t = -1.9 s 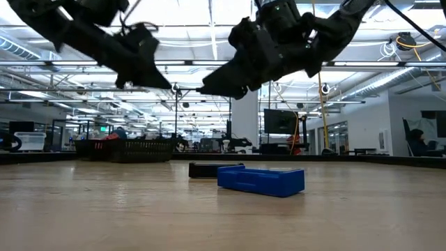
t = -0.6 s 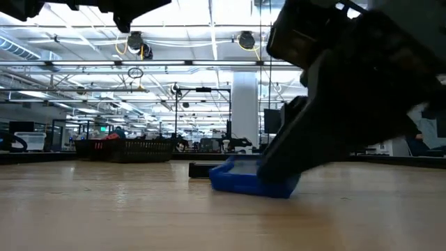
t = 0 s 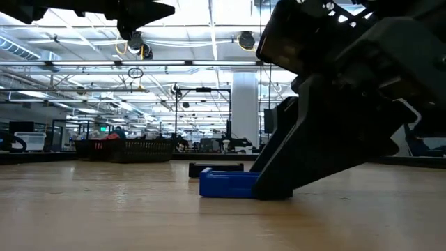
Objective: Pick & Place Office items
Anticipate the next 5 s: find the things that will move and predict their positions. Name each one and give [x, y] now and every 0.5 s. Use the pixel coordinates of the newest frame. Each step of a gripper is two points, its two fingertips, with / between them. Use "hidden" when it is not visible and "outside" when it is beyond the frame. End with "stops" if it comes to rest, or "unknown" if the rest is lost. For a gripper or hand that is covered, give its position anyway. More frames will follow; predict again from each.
blue plastic case: [245, 183] [249, 120] [248, 68] [238, 52] [228, 43] stops
robot's left gripper: [175, 8]/outside [175, 9]/outside [176, 23]/[176, 0] [199, 48]/[201, 22] [219, 52]/[223, 15] [225, 53]/[230, 24] [226, 49]/[229, 24] [227, 44]/[229, 29] stops
robot's right gripper: [264, 200]/[258, 186] [274, 159]/[265, 155] [255, 49]/[256, 47] [240, 60]/[240, 52] [233, 50]/[234, 42] stops

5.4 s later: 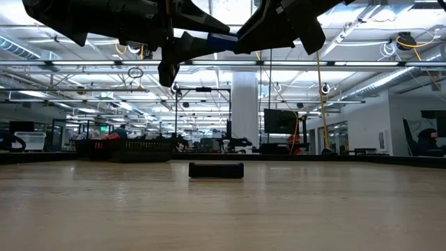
blue plastic case: [229, 44] [225, 46] [221, 47] [190, 71] [152, 100] [129, 123] [130, 137] [132, 148] stops
robot's left gripper: [226, 44]/[228, 29] [227, 44]/[228, 37] [224, 49]/[225, 43] [160, 69]/[163, 67] [130, 104]/[134, 104] [128, 123]/[133, 122] [128, 124]/[137, 123] [137, 112]/[150, 107] [156, 86]/[163, 72] [159, 79]/[164, 63] [159, 79]/[164, 63]
robot's right gripper: [234, 49]/[236, 42] [234, 48]/[236, 41] [250, 6]/[254, 14] outside/[277, 6] outside/[272, 7] outside/[272, 12] outside/[272, 12] outside/[269, 9] [248, 97]/[245, 105] [234, 166]/[234, 163] [235, 189]/[233, 182]

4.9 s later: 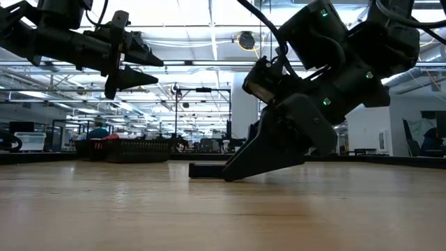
black plastic case: [216, 171] [211, 171] [213, 169] [226, 91] [237, 69] [235, 65] [235, 63] stops
robot's left gripper: [159, 79]/[164, 63] [159, 79]/[164, 63] [159, 79]/[164, 63] [161, 75]/[163, 56] [158, 75]/[160, 51] [185, 69]/[186, 44] [217, 70]/[222, 46] [230, 70]/[234, 45] [230, 71]/[234, 46] [230, 68]/[234, 49] [232, 61]/[233, 54]
robot's right gripper: [234, 188]/[232, 182] [235, 189]/[233, 184] [235, 182]/[232, 176] [239, 99]/[238, 94] [245, 76]/[246, 67] [244, 72]/[246, 63] [244, 70]/[246, 62] stops

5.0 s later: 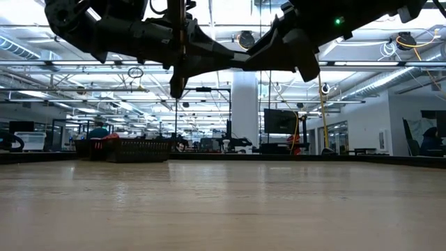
black plastic case: [235, 59] [234, 52] [227, 74] [179, 76] [138, 114] [140, 131] [141, 143] [141, 148] stops
robot's left gripper: [232, 61]/[233, 54] [232, 53]/[233, 48] [224, 72]/[227, 69] [172, 72]/[175, 71] [133, 113]/[138, 112] [134, 117]/[139, 116] [134, 117]/[141, 116] [146, 58]/[144, 50] [104, 43]/[97, 33] [106, 53]/[99, 45] [107, 63]/[100, 56]
robot's right gripper: [243, 67]/[245, 59] [245, 47]/[251, 50] [269, 22]/[272, 34] [273, 33]/[276, 45] [271, 29]/[275, 42] [269, 26]/[273, 40] [269, 28]/[273, 41] outside outside/[343, 22] outside/[353, 16] outside/[369, 23]

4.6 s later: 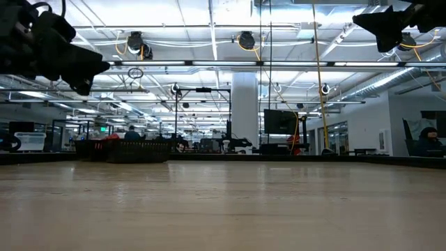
robot's right gripper: outside/[355, 16] [403, 2]/[369, 29] [394, 20]/[365, 39] [410, 30]/[373, 46] [418, 38]/[376, 53] stops

